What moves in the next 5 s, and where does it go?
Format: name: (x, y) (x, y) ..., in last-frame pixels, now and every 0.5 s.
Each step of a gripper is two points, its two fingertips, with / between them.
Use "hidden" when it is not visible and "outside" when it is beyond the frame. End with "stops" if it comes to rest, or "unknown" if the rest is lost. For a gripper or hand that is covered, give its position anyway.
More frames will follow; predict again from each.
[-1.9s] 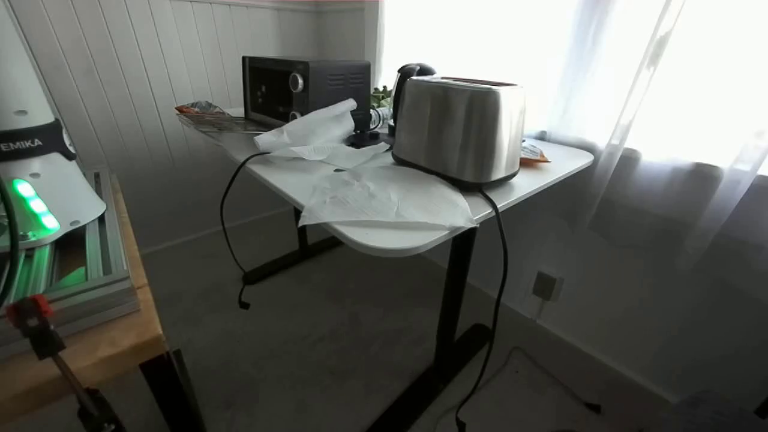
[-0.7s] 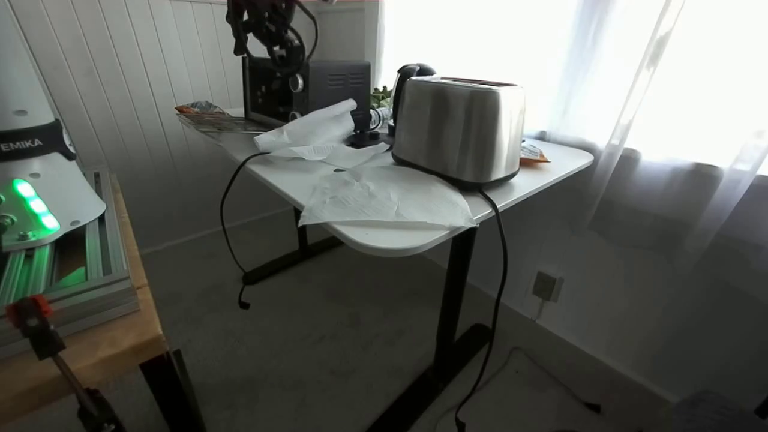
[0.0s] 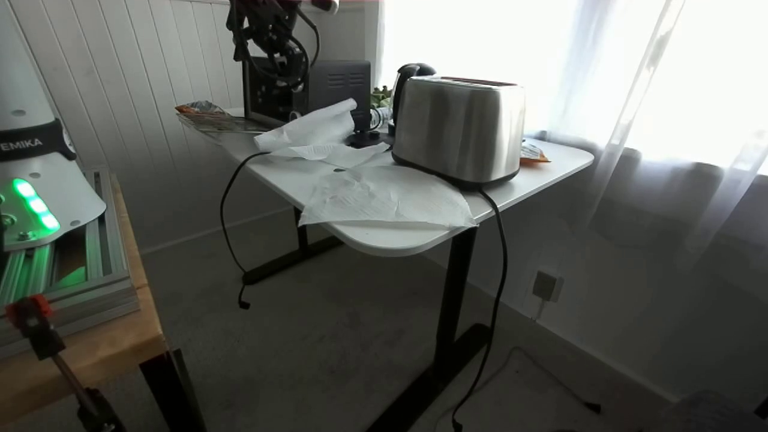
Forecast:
gripper: (272, 93)/(240, 63) (239, 120)/(207, 83) (214, 138)/(196, 94) (215, 132)/(201, 88) (211, 131)/(198, 88) (198, 135)/(188, 93) (195, 135)/(188, 95) (193, 138)/(188, 102) (198, 136)/(194, 112) (200, 136)/(198, 119) (201, 133)/(200, 128)

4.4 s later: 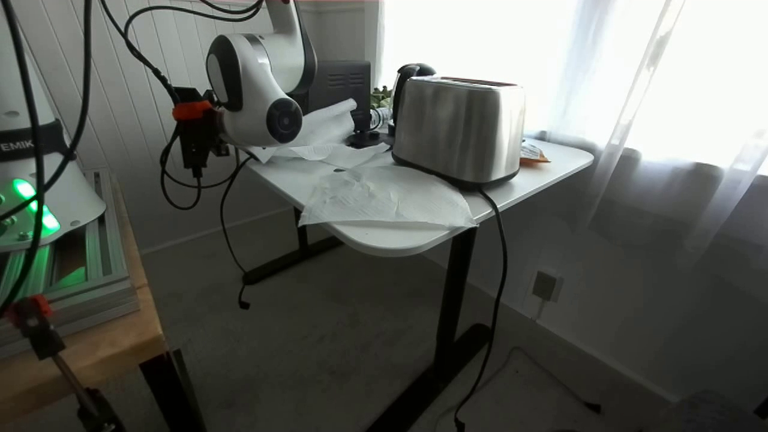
metal wire oven rack: hidden hidden hidden hidden hidden (202, 122) (196, 120) (193, 104) (192, 97) (200, 95) (209, 93)
gripper: (200, 135)/(198, 118) (201, 135)/(200, 126) (200, 131)/(200, 129) (200, 130)/(199, 127) (195, 129)/(195, 126) (188, 128)/(188, 125) (182, 122)/(181, 118) (180, 108)/(180, 104) (181, 100)/(181, 97) (182, 97)/(181, 94) (194, 94)/(193, 91)

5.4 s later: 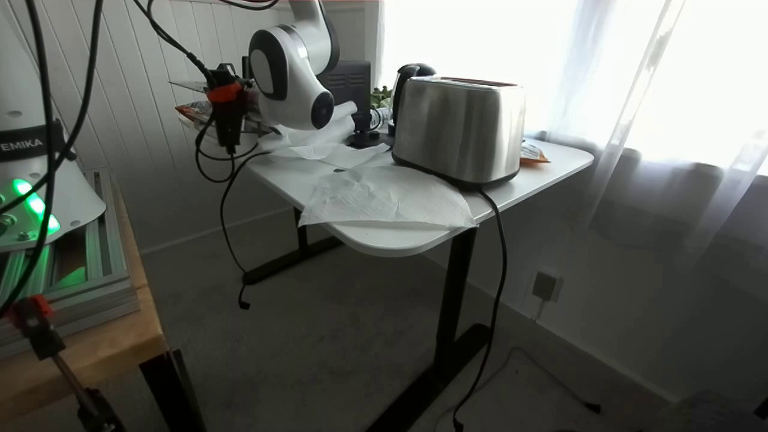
metal wire oven rack: (216, 92) (221, 98) (225, 102) (228, 104) (229, 105) (230, 108) (232, 107) stops
gripper: (206, 95)/(205, 92) (213, 99)/(213, 97) (218, 104)/(217, 101) (222, 106)/(222, 103) (223, 109)/(223, 106) (224, 110)/(223, 107) (225, 108)/(225, 106) (226, 108)/(226, 105) stops

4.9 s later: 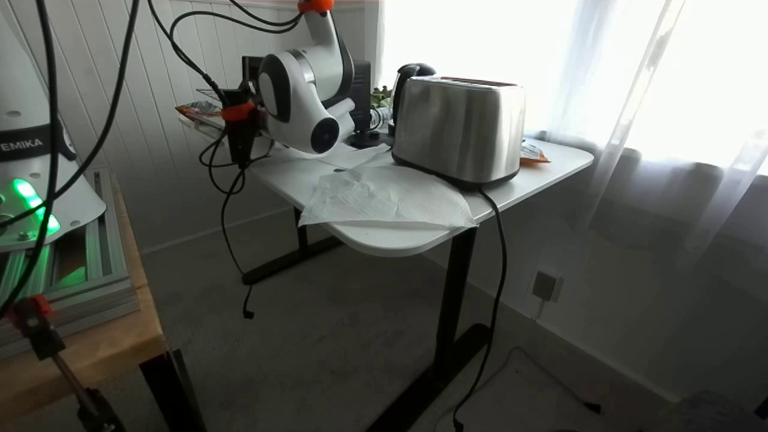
metal wire oven rack: (238, 103) (233, 104) (230, 107) (229, 107) (222, 107) (225, 107) (226, 107) (228, 106) hidden hidden hidden

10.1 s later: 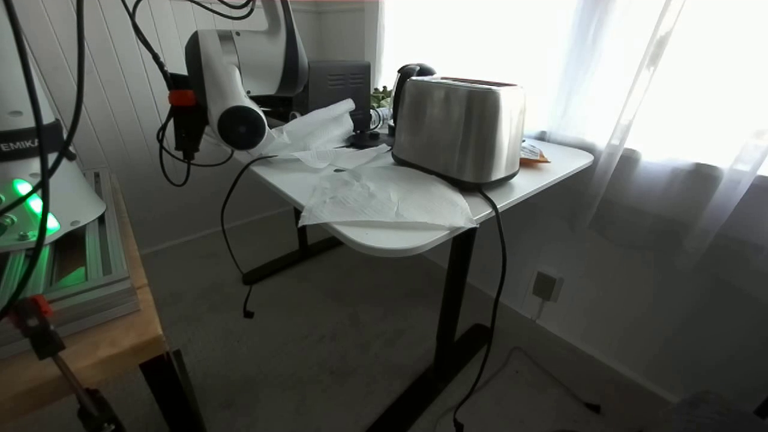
gripper: (223, 106)/(223, 103) (223, 103)/(223, 101) (226, 101)/(226, 99) (229, 99)/(229, 96) (228, 98)/(228, 95) (228, 99)/(228, 97) (228, 99)/(228, 96) (234, 102)/(234, 100) (236, 102)/(236, 99) (242, 100)/(242, 98) (245, 103)/(245, 96)

